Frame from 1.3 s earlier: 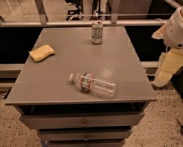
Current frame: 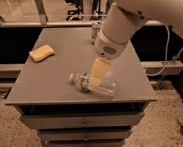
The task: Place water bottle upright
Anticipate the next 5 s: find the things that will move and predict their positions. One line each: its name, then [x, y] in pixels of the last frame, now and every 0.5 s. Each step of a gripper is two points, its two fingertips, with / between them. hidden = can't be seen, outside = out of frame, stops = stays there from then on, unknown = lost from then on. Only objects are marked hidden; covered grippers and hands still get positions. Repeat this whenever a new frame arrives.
clear plastic water bottle: [94, 84] [94, 84] [94, 84] [95, 82] [94, 77] [89, 64] [86, 54] [84, 49] [85, 51] [87, 55] [88, 57]
robot gripper with yellow fingers: [91, 88]/[97, 55] [80, 97]/[86, 63] [76, 102]/[83, 67] [79, 90]/[83, 73] [79, 81]/[82, 71] [73, 65]/[78, 55] [72, 53]/[76, 42] [73, 46]/[77, 34] [76, 48]/[81, 35] [80, 52]/[85, 39] [82, 53]/[87, 41]

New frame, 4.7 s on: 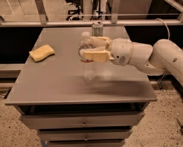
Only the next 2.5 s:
clear plastic water bottle: [88, 57] [88, 58] [88, 59] [90, 61] [92, 63] [93, 64]
robot gripper with yellow fingers: [81, 53]/[86, 41] [82, 54]/[86, 42] [81, 56]/[86, 43] [83, 59]/[87, 44] [88, 68]/[94, 40] [93, 76]/[100, 38]

